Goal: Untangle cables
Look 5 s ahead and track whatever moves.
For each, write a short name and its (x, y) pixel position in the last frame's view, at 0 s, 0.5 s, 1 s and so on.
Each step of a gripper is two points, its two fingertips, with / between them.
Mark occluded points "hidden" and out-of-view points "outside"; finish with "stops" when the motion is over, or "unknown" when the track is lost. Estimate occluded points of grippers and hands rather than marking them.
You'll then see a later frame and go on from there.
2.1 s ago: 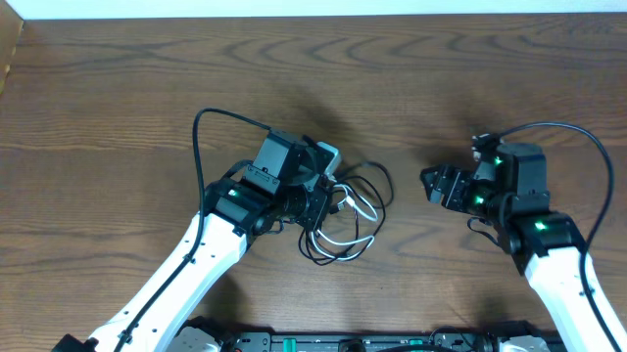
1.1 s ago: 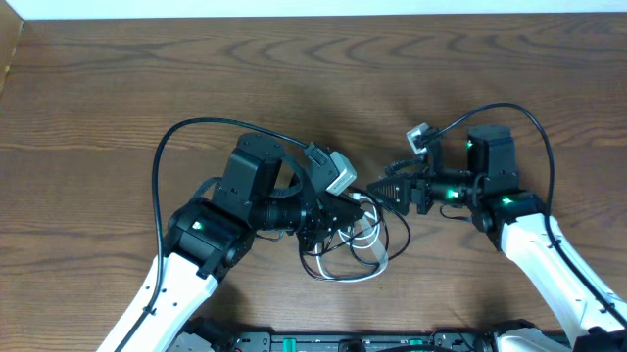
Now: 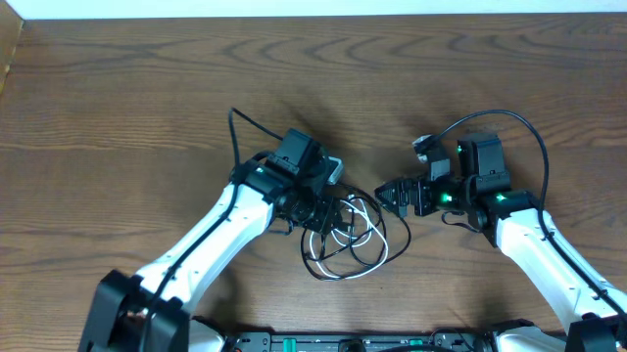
black cable: (353, 233) (353, 233) (353, 233) (353, 233) (353, 233) (353, 233) (353, 233) (353, 231) (348, 219) (339, 215) (334, 214)
white cable: (350, 239) (350, 239) (350, 239) (350, 239) (350, 239) (350, 239) (350, 239) (350, 239) (341, 224) (334, 220) (331, 221)
robot's left gripper: (323, 216)/(341, 222) (317, 216)/(346, 225) (312, 214)/(352, 227) (312, 214)/(352, 227) (312, 214)/(352, 227) (312, 214)/(352, 227) (312, 214)/(352, 227) (307, 206)/(348, 220) (293, 192)/(332, 199) (267, 193)/(302, 193) (262, 193)/(299, 193)
robot's right gripper: (377, 191)/(410, 182) (388, 185)/(426, 178) (389, 184)/(426, 178) (389, 184)/(426, 178) (389, 184)/(426, 178) (389, 184)/(426, 178) (388, 176)/(425, 168) (380, 165)/(412, 172) (380, 172)/(412, 182) (345, 201)/(379, 202) (335, 233)/(368, 226)

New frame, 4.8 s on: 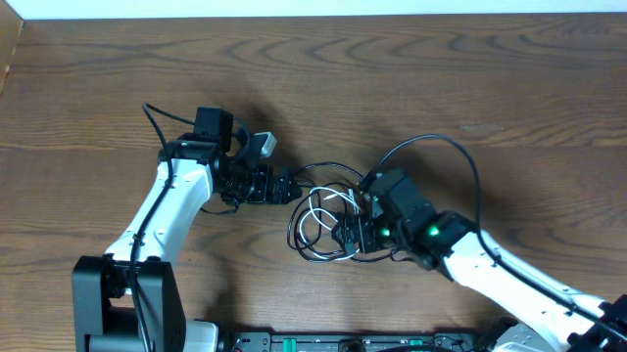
black cable: (334, 214) (334, 214) (334, 214) (334, 214) (334, 214) (336, 213) (342, 212) (350, 210) (358, 217) (361, 221) (361, 221)
white cable: (331, 221) (331, 221) (331, 219) (330, 220) (329, 221) (332, 221) (335, 219) (346, 206) (379, 197) (401, 198) (407, 207)
robot's right gripper: (334, 232)/(370, 225) (353, 218)/(372, 215) (362, 218)/(362, 218) (347, 223)/(350, 221) (318, 233)/(326, 225) (326, 230)/(327, 228) (325, 223)/(325, 223) (352, 200)/(352, 200) (404, 184)/(404, 184) (445, 110)/(445, 110) (450, 163)/(450, 163)

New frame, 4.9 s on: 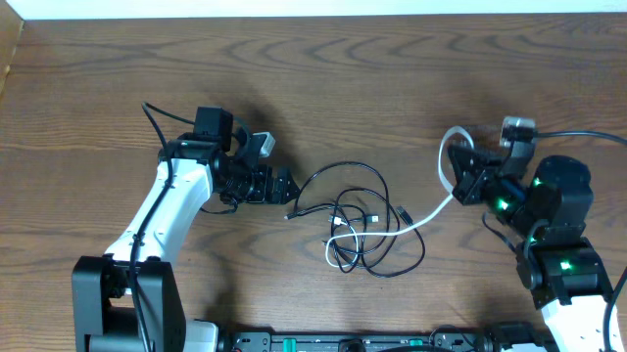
white cable: (407, 205) (409, 213) (411, 218) (412, 217) (414, 216) stops
robot's left gripper: (261, 192)/(298, 193) (261, 192)/(298, 193) (261, 192)/(298, 193) (261, 192)/(298, 193) (261, 192)/(298, 193) (261, 192)/(298, 193) (268, 197)/(302, 197) (284, 215)/(291, 214) (293, 260)/(304, 261) (325, 254)/(336, 259) (333, 252)/(347, 256)
robot's right gripper: (450, 151)/(450, 151) (444, 172)/(444, 172) (453, 183)/(453, 183) (467, 181)/(467, 181) (472, 178)/(472, 178) (483, 175)/(483, 175) stops

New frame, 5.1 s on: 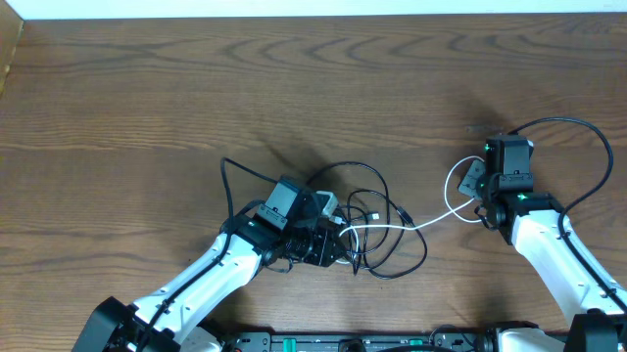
black cable: (363, 222) (363, 222) (366, 216) (359, 217) (351, 235) stops
white cable: (418, 212) (417, 210) (417, 198) (404, 184) (404, 179) (420, 182) (436, 184) (450, 189) (456, 207) (459, 218) (459, 218)
robot's left gripper: (332, 249)/(346, 253) (339, 251)/(342, 252) (346, 216)/(348, 216) (333, 187)/(335, 188) (372, 188)/(373, 188) (404, 179)/(405, 179) (426, 185)/(427, 185) (419, 183)/(424, 184) (401, 177)/(432, 187) (336, 193)/(377, 199) (297, 215)/(342, 220)
robot's right gripper: (480, 174)/(482, 175) (481, 175)/(481, 175) (477, 175)/(477, 175) (458, 165)/(458, 165) (425, 158)/(425, 158) (434, 159)/(434, 159) (458, 165)/(458, 165) (469, 167)/(473, 168) (455, 167)/(488, 174) (451, 173)/(490, 178) (438, 196)/(474, 212)

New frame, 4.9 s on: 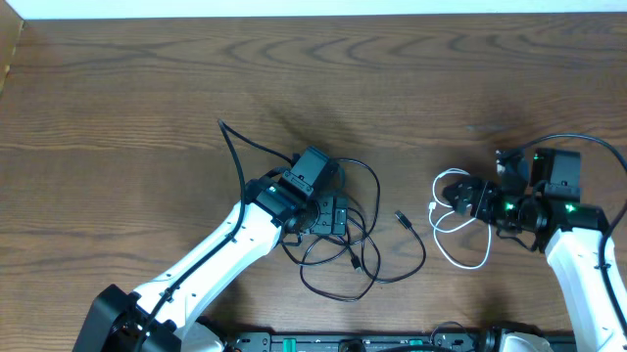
white cable: (459, 218) (459, 218) (459, 218) (460, 218) (461, 218) (462, 218) (461, 216) (459, 211) (457, 207) (449, 198) (449, 168)
robot's right gripper: (445, 191)/(477, 205) (427, 212)/(460, 230) (439, 231)/(455, 241) (426, 223)/(461, 241) (414, 198)/(454, 224) (415, 181)/(453, 206) (441, 190)/(441, 190) (433, 189)/(477, 197) (427, 214)/(476, 226) (442, 207)/(454, 210) (446, 142)/(446, 142)

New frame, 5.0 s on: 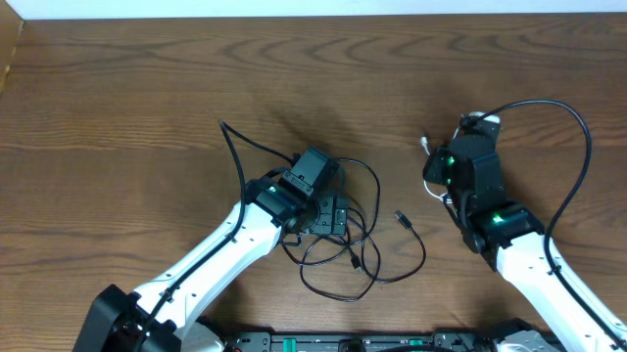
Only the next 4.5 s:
white cable: (449, 168) (442, 166) (448, 171) (448, 171) (446, 170) (441, 169) (427, 173) (425, 177) (426, 179) (425, 184)
robot's right gripper: (446, 142)/(446, 142) (431, 118)/(454, 125) (442, 120)/(474, 130) (486, 170)/(507, 187) (460, 164)/(481, 180) (432, 174)/(446, 180) (420, 188)/(423, 189) (431, 171)/(444, 173) (459, 161)/(477, 166) (446, 191)/(457, 194)

